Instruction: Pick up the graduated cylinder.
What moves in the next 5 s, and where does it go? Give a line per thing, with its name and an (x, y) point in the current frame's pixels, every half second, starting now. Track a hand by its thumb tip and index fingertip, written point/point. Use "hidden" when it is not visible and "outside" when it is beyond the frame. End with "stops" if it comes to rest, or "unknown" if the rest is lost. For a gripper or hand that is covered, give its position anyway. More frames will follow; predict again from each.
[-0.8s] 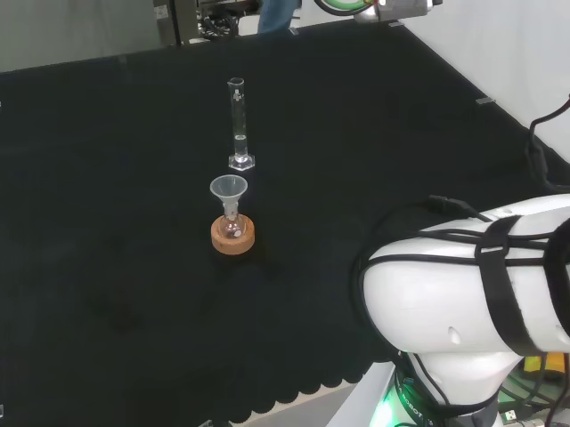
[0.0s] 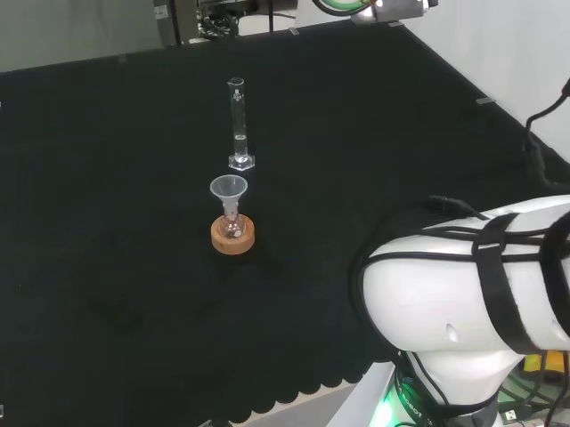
white and black robot hand: outside outside outside (289, 30)/(296, 9) (293, 60)/(299, 29) (263, 61)/(267, 26) (263, 79)/(265, 45) (266, 100)/(266, 67) (268, 119)/(266, 86) (256, 118)/(251, 85) (243, 119)/(236, 87)

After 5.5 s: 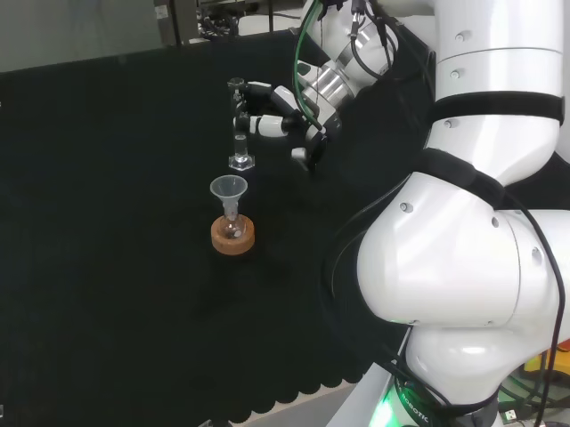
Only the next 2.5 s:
white and black robot hand: (236, 123)/(232, 91) (233, 125)/(229, 94) (231, 127)/(226, 98) (229, 127)/(225, 101) (232, 122)/(230, 104) (234, 117)/(234, 106)

